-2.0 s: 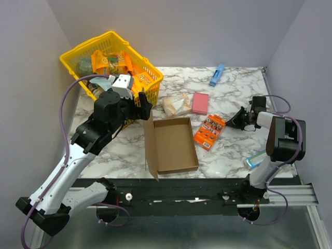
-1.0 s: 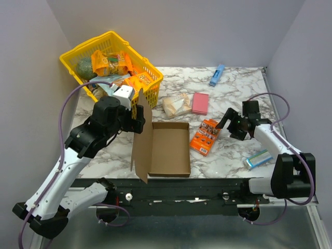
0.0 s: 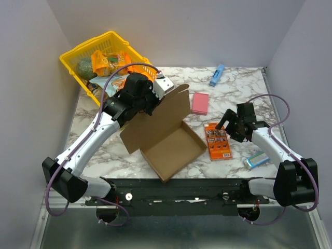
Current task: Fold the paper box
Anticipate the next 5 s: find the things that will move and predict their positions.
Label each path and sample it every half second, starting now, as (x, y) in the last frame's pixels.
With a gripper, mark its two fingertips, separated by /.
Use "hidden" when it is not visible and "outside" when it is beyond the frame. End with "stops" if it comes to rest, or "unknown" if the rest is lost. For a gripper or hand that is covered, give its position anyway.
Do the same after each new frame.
brown cardboard box: (163, 133) (162, 124) (161, 117) (160, 117) (160, 116) (160, 116) (160, 116) (160, 116) (157, 115) stops
orange flat package: (218, 141) (218, 141) (218, 141) (211, 142) (204, 144) (199, 145) (202, 145) (202, 145) (192, 151) (187, 160) (187, 160)
robot's left gripper: (159, 103)/(159, 103) (154, 79)/(164, 94) (158, 59)/(176, 74) (179, 131)/(194, 139) (185, 154)/(199, 161) (178, 159)/(191, 166) (180, 160)/(193, 166) (182, 160)/(196, 165) (174, 162)/(188, 167) (162, 167)/(176, 171) (163, 170)/(173, 173)
robot's right gripper: (217, 128)/(231, 137) (217, 129)/(231, 137) (219, 128)/(234, 135) (209, 143)/(224, 149) (197, 155)/(210, 158) (195, 162)/(210, 166) (215, 135)/(230, 141) (207, 131)/(221, 134) (196, 142)/(209, 143) (200, 151)/(215, 153) (195, 149)/(207, 151)

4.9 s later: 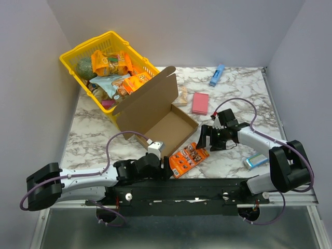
brown cardboard box: (156, 115) (156, 115) (156, 115) (156, 115) (156, 115) (156, 115) (156, 115) (156, 115) (156, 115) (157, 115) (163, 115)
orange flat package: (187, 160) (184, 161) (184, 162) (184, 167) (186, 159) (179, 141) (170, 131) (168, 133) (171, 134) (172, 134) (175, 133)
robot's left gripper: (162, 170)/(173, 173) (167, 171)/(172, 173) (168, 172)/(173, 173) (162, 168)/(172, 172) (152, 155)/(164, 159) (141, 141)/(155, 144) (140, 115)/(156, 118) (123, 107)/(142, 111) (108, 109)/(129, 113) (108, 111)/(126, 114) (125, 112)/(127, 113)
robot's right gripper: (197, 148)/(210, 150) (190, 150)/(199, 153) (190, 154)/(196, 155) (193, 164)/(197, 165) (195, 152)/(198, 152) (189, 127)/(192, 127) (175, 123)/(177, 124) (170, 122)/(180, 122) (181, 101)/(192, 99) (181, 97)/(193, 95) (185, 89)/(195, 83)

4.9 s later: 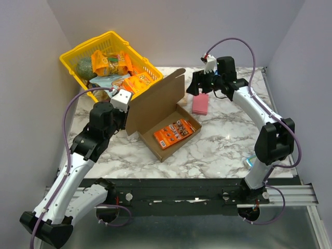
brown cardboard box: (163, 116) (166, 112) (174, 116) (180, 118) (181, 118) (182, 118) (181, 118) (177, 119) (172, 123) stops
orange flat package: (174, 134) (180, 128) (186, 132) (190, 135) (192, 136) (193, 136) (192, 137) (187, 140) (184, 143) (183, 145) (183, 146)
robot's left gripper: (121, 111)/(127, 113) (129, 113)/(129, 113) (140, 118)/(140, 118) (144, 116)/(144, 116) (146, 113)/(146, 113) (146, 113)/(146, 113) (144, 112)/(144, 112) (142, 109)/(142, 109) (142, 108)/(143, 108) (136, 103)/(149, 113) (134, 110)/(144, 118)
robot's right gripper: (186, 91)/(197, 87) (184, 76)/(193, 66) (187, 82)/(195, 73) (201, 99)/(210, 90) (205, 90)/(212, 81) (201, 86)/(206, 77) (203, 90)/(205, 85) (202, 96)/(204, 94) (201, 94)/(202, 93) (200, 100)/(200, 100) (202, 100)/(202, 100)

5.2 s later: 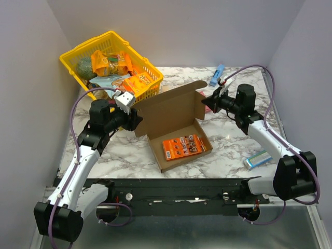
brown cardboard box: (174, 126) (177, 125) (180, 124) (181, 116) (182, 115) (183, 116) (183, 120) (184, 125) (185, 128) stops
orange flat package: (184, 147) (185, 146) (186, 145) (185, 138) (185, 136) (184, 136) (185, 136) (186, 135) stops
robot's left gripper: (136, 112)/(143, 117) (140, 118)/(141, 118) (148, 112)/(148, 112) (152, 103)/(152, 103) (155, 101)/(155, 101) (157, 101)/(157, 101) (156, 108)/(156, 108) (157, 112)/(157, 112) (160, 122)/(160, 122) (159, 130)/(159, 130) (158, 130)/(158, 130)
robot's right gripper: (203, 100)/(203, 100) (205, 101)/(205, 101) (208, 106)/(208, 106) (207, 102)/(207, 102) (208, 105)/(208, 105) (209, 107)/(209, 107) (209, 109)/(209, 109) (209, 115)/(209, 115) (209, 127)/(209, 127) (204, 134)/(213, 134) (208, 141)/(218, 140)

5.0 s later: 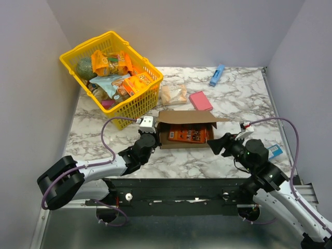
robot's left gripper: (158, 130)/(158, 130) (158, 130)/(158, 130) (157, 131)/(157, 131) (147, 141)/(160, 144) (155, 148)/(164, 153) (155, 131)/(167, 136) (156, 128)/(167, 128) (160, 126)/(167, 127) (163, 131)/(167, 131) (157, 133)/(163, 134) (156, 132)/(164, 133)
robot's right gripper: (208, 140)/(218, 140) (219, 140)/(229, 137) (194, 115)/(204, 112) (189, 132)/(198, 132) (189, 132)/(197, 133) (190, 132)/(198, 133) (190, 132)/(199, 133) (190, 132)/(199, 134) (191, 135)/(199, 137) (190, 137)/(199, 138) (189, 138)/(200, 135)

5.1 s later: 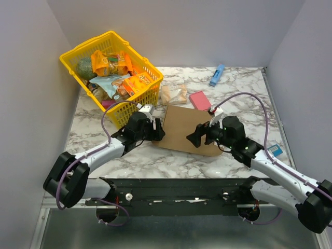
brown cardboard box: (188, 130) (189, 130) (189, 129) (189, 128) (189, 127) (186, 144) (188, 146) (189, 146) (191, 146) stops
orange flat package: (189, 133) (189, 132) (190, 132) (190, 131) (190, 130) (187, 145) (189, 147) (190, 148) (191, 148) stops
robot's left gripper: (153, 131)/(165, 133) (136, 120)/(150, 120) (130, 120)/(144, 121) (130, 120)/(144, 121) (132, 124)/(145, 124) (141, 145)/(151, 143) (148, 148)/(157, 144) (152, 148)/(161, 142) (156, 150)/(165, 144) (163, 149)/(170, 146) (164, 148)/(170, 144)
robot's right gripper: (187, 136)/(200, 129) (178, 153)/(187, 138) (178, 152)/(185, 136) (181, 140)/(184, 134) (183, 137)/(183, 137) (181, 156)/(181, 156) (184, 159)/(184, 159) (185, 159)/(185, 159) (184, 159)/(184, 159) (185, 159)/(185, 159) (178, 166)/(188, 152)

